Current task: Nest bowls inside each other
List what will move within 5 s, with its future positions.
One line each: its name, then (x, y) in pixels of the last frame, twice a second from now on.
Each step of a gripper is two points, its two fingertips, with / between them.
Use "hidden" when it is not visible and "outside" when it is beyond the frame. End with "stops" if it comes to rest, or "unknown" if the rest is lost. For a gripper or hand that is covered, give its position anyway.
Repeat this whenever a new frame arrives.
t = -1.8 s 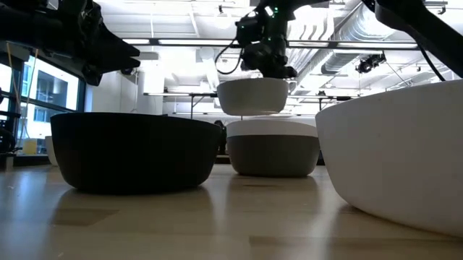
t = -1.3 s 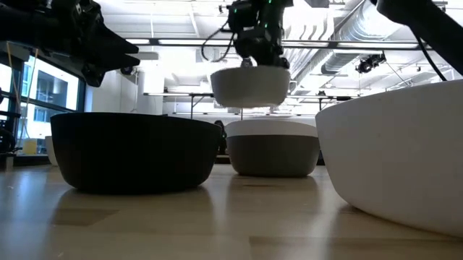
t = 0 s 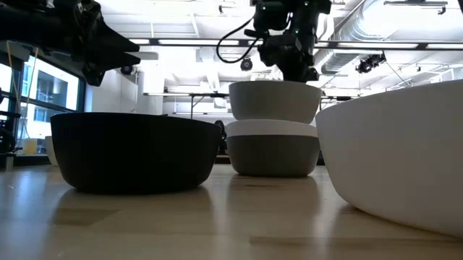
dark gray bowl: (273, 155) (273, 155) (272, 155) (280, 156) (285, 156) (283, 156) stops
white bowl: (273, 142) (273, 142) (271, 143) (279, 143) (285, 143) (282, 146) (280, 148) stops
light gray bowl: (275, 103) (276, 123) (273, 132) (280, 132) (285, 132) (282, 134) (280, 135) stops
black bowl: (136, 152) (136, 152) (136, 152) (136, 152) (136, 152) (136, 152) (136, 152) (137, 149) (138, 145) (140, 141) (198, 95)
robot's left gripper: (140, 60)/(139, 50) (140, 60)/(140, 50) (141, 61)/(140, 51) (141, 61)/(140, 51) (141, 61)/(140, 51) (138, 65)/(137, 55) (94, 113)/(94, 96) (101, 107)/(105, 94) (117, 141)/(120, 133) (137, 136)/(137, 136) (190, 88)/(190, 88)
robot's right gripper: (288, 101)/(288, 101) (290, 115)/(290, 115) (291, 126)/(291, 126) (302, 133)/(302, 133) (302, 133)/(302, 133) (295, 113)/(299, 116) (281, 72)/(284, 75) (286, 40)/(289, 41) (303, 21)/(306, 22) outside outside

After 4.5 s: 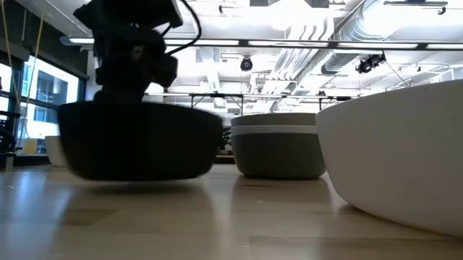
dark gray bowl: (280, 156) (280, 156) (278, 156) (266, 156) (255, 155) stops
white bowl: (279, 148) (279, 148) (277, 148) (266, 148) (255, 147) stops
light gray bowl: (279, 136) (279, 136) (277, 136) (266, 135) (255, 135) stops
black bowl: (140, 141) (198, 95) (245, 65) (250, 95) (255, 125) stops
robot's left gripper: (137, 136)/(137, 136) (190, 88)/(190, 88) (232, 73)/(232, 73) (247, 112)/(247, 112) (233, 119)/(233, 119) (233, 119)/(233, 119) (240, 112)/(246, 107) (202, 101)/(206, 101) (175, 116)/(177, 115) (170, 128)/(168, 127) (164, 143)/(162, 141)

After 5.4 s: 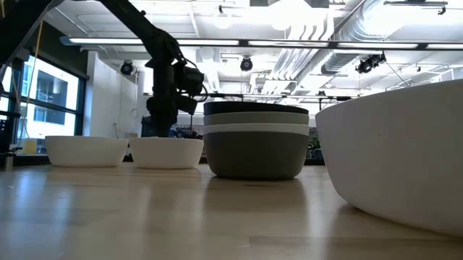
dark gray bowl: (256, 155) (256, 155) (256, 155) (256, 155) (256, 155) (247, 155) stops
white bowl: (256, 147) (256, 147) (256, 147) (256, 147) (256, 147) (247, 147) (245, 144) (248, 145) stops
light gray bowl: (256, 136) (256, 136) (256, 136) (256, 136) (256, 136) (247, 135) stops
black bowl: (256, 126) (256, 126) (256, 126) (256, 126) (256, 126) (247, 124) stops
white bowl: (166, 153) (172, 140) (203, 102) (229, 75) (251, 78) (247, 106) (244, 114) (247, 109) stops
robot's left gripper: (164, 146)/(163, 145) (170, 138)/(170, 138) (198, 100)/(198, 100) (219, 75)/(219, 75) (237, 91)/(237, 91) (234, 109)/(234, 109) (230, 111)/(230, 111) (244, 93)/(247, 89) (184, 98)/(184, 98) (140, 103)/(138, 101) (115, 116)/(115, 114)

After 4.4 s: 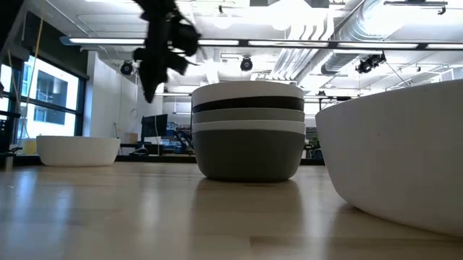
white bowl: (78, 151) (78, 151) (78, 151) (78, 151) (78, 151) (79, 151) (80, 151) (108, 152) (142, 131) (174, 79) (221, 41)
robot's left gripper: (150, 103)/(148, 101) (115, 111)/(115, 110) (114, 128)/(115, 127) (113, 131)/(111, 130) (111, 140)/(109, 140) (112, 141)/(110, 141) (109, 146)/(108, 147) (111, 143)/(111, 143) (130, 128)/(130, 128) (152, 96)/(152, 96) (203, 61)/(203, 61)

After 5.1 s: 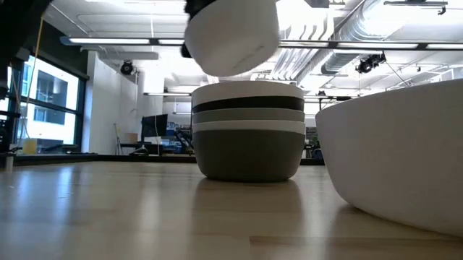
white bowl: (232, 35) (238, 70) (241, 79) (242, 81) (242, 88) (244, 88) (248, 99) stops
robot's left gripper: (214, 61)/(214, 61) (221, 95)/(221, 95) (228, 99)/(228, 99) (226, 99)/(226, 99) (219, 104)/(219, 104) (226, 109)/(226, 109) (239, 91)/(244, 84) (239, 59)/(240, 46) outside outside outside

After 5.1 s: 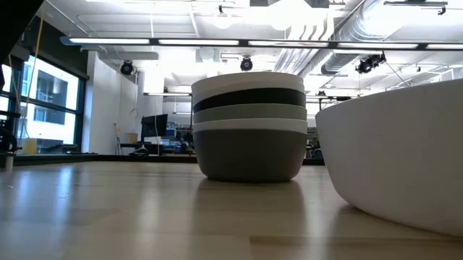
robot's left gripper: outside outside outside outside outside outside outside outside outside (228, 0)/outside outside

